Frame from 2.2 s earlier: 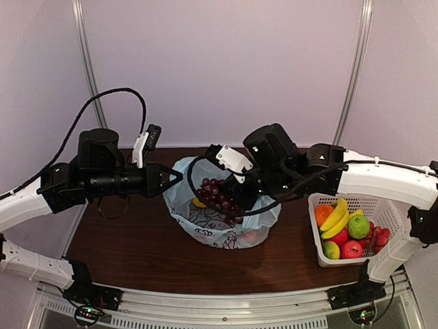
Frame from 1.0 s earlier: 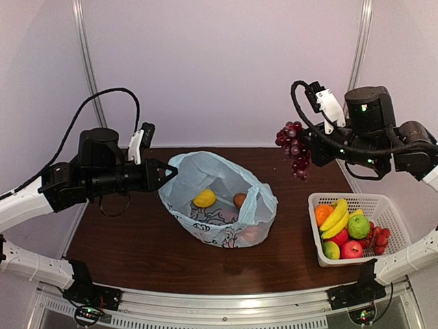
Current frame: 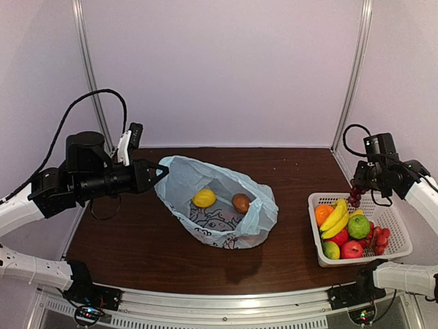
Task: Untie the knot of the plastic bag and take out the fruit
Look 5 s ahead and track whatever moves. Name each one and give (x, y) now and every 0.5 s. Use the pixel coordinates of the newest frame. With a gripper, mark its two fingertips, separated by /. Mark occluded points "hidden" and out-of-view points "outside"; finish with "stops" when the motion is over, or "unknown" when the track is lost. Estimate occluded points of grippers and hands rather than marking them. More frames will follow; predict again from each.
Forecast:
light blue plastic bag: (217, 202) (217, 201) (217, 200) (218, 201) (219, 202) (219, 201) (219, 199) (220, 199) (220, 200) (223, 208) (224, 222)
dark red grape bunch: (357, 191) (356, 202) (360, 209) (362, 211) (363, 211) (363, 211) (363, 211) (363, 211) (363, 211) hidden (363, 211)
robot's left gripper: (167, 170)/(167, 170) (171, 174)/(171, 174) (173, 176)/(173, 176) (174, 176)/(174, 176) (176, 175)/(176, 175) (181, 180)/(181, 180) (184, 183)/(184, 183) (184, 186)/(184, 186) (184, 186)/(184, 186) (176, 189)/(176, 189) (164, 189)/(164, 189)
robot's right gripper: (365, 175)/(365, 175) (366, 188)/(367, 188) (364, 197)/(372, 205) (361, 187)/(381, 205) (360, 169)/(383, 183) (314, 159)/(331, 162) (267, 205)/(282, 194) (243, 197)/(267, 180) (249, 192)/(257, 186) (263, 260)/(263, 260) (270, 283)/(271, 281)

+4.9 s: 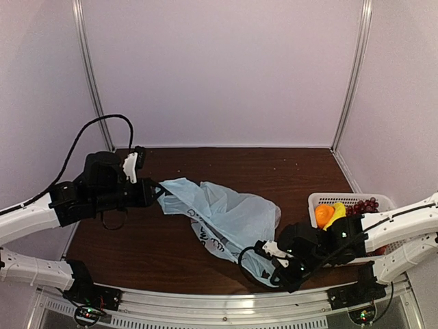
light blue plastic bag: (224, 223) (222, 209) (223, 209) (223, 209) (222, 205) (224, 198) (222, 195) (221, 194) (223, 193) (224, 192) (229, 190)
brown oval fruit: hidden hidden hidden hidden hidden hidden hidden hidden hidden (222, 175) (289, 161)
robot's left gripper: (164, 188)/(164, 188) (171, 188)/(171, 188) (171, 185)/(171, 185) (170, 187)/(170, 187) (169, 187)/(169, 187) (167, 186)/(167, 186) (167, 187)/(167, 187) (167, 187)/(167, 187) (174, 191)/(174, 191) (174, 187)/(174, 187) (175, 184)/(175, 184)
robot's right gripper: (271, 284)/(271, 284) (239, 236)/(251, 224) (217, 227)/(226, 218) (232, 224)/(238, 216) (229, 212)/(240, 201) (239, 204)/(256, 190) (238, 200)/(255, 187) (235, 196)/(244, 189) (227, 192)/(237, 184) (222, 188)/(232, 179) (280, 156)/(293, 153)

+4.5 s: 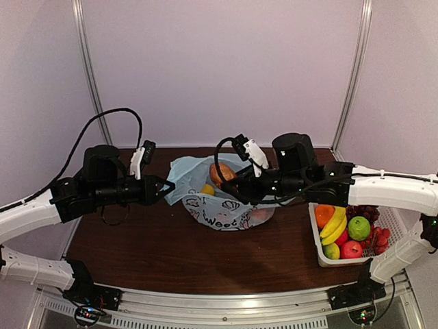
brown oval fruit: (222, 175) (295, 160) (347, 181) (371, 193) hidden (387, 227) (391, 236) (396, 243) (396, 243) (396, 243) hidden
robot's left gripper: (174, 186)/(174, 186) (175, 184)/(175, 184) (174, 184)/(174, 184) (165, 181)/(165, 181) (166, 184)/(166, 184) (169, 185)/(169, 185) (170, 184)/(170, 184) (172, 180)/(172, 180) stops
robot's right gripper: (223, 186)/(233, 178) (286, 157)/(299, 154) (342, 186)/(355, 188) (367, 193)/(377, 201) (384, 196)/(392, 207) (386, 203)/(395, 221) (383, 198)/(396, 221) (353, 169)/(366, 183) (283, 159)/(299, 160) (226, 187)/(240, 183) (219, 180)/(236, 177)

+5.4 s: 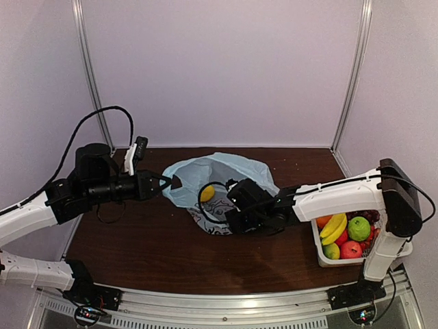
light blue plastic bag: (222, 193) (224, 199) (225, 204) (226, 209) (226, 209) (226, 211) (226, 212) (223, 210) (218, 209) stops
yellow lemon: (205, 193) (204, 200) (202, 208) (200, 215) hidden hidden hidden (197, 218) (188, 220) hidden hidden
robot's left gripper: (170, 181)/(170, 181) (164, 187)/(164, 187) (171, 193)/(171, 193) (181, 178)/(181, 178) (186, 178)/(195, 189) (148, 157)/(166, 157) (162, 197)/(181, 193) (174, 208)/(189, 204) (182, 214)/(185, 213) (186, 213)/(186, 213) (187, 213)/(187, 213)
robot's right gripper: (227, 220)/(243, 212) (230, 244)/(246, 234) (216, 214)/(231, 208) (219, 220)/(237, 214) (222, 220)/(240, 214) (220, 218)/(239, 213) (213, 215)/(233, 212) (201, 210)/(220, 211) (190, 211)/(207, 213) (187, 214)/(199, 215) (189, 214)/(194, 214)

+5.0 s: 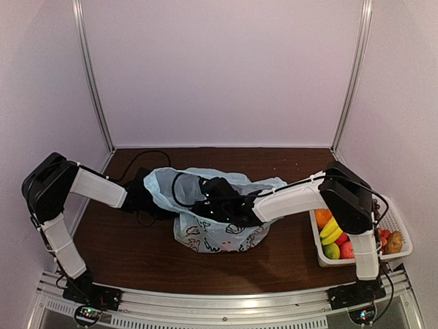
light blue plastic bag: (216, 209) (213, 208) (215, 211) (216, 216) (203, 220) (196, 221) (202, 222) (208, 222) (206, 223) (201, 224) (198, 225)
yellow lemon: hidden (183, 219) (185, 221) (193, 233) (177, 242) (171, 244) (177, 244) (182, 242) (185, 241) (189, 243) (184, 246)
robot's left gripper: (186, 213)/(186, 213) (181, 202)/(181, 202) (180, 206)/(180, 206) (186, 222)/(186, 222) (174, 225)/(174, 225) (173, 232)/(173, 232) (159, 220)/(170, 219) (153, 237)/(165, 234) (160, 242)/(169, 240) (166, 242)/(171, 241) (172, 241)/(172, 241)
robot's right gripper: (190, 213)/(195, 214) (207, 192)/(212, 191) (213, 200)/(221, 198) (201, 226)/(215, 223) (187, 234)/(204, 230) (174, 237)/(190, 234) (185, 232)/(205, 230) (193, 230)/(211, 228) (185, 237)/(203, 235) (186, 244)/(198, 243) (175, 244)/(191, 243)

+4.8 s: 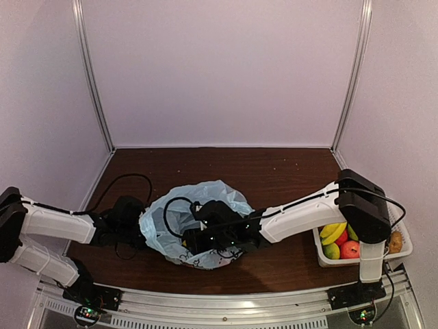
yellow lemon: (187, 243) (177, 251) (177, 256) (180, 253) (182, 250) (181, 245) (179, 241) (182, 241) (191, 234) (201, 216) (279, 175)
robot's left gripper: (169, 242)/(171, 242) (172, 242)/(172, 242) (175, 239)/(175, 239) (172, 232)/(172, 232) (168, 228)/(169, 228) (158, 233)/(168, 231) (158, 243)/(167, 241) (165, 242)/(167, 241) (166, 238)/(166, 238) (167, 234)/(167, 234) (162, 231)/(165, 230)
robot's right gripper: (179, 245)/(195, 243) (171, 245)/(187, 245) (164, 242)/(179, 246) (177, 241)/(184, 243) (187, 235)/(196, 235) (171, 252)/(189, 242) (171, 247)/(188, 235) (183, 250)/(196, 242) (190, 247)/(203, 238) (194, 226)/(207, 217) (271, 178)/(286, 176)

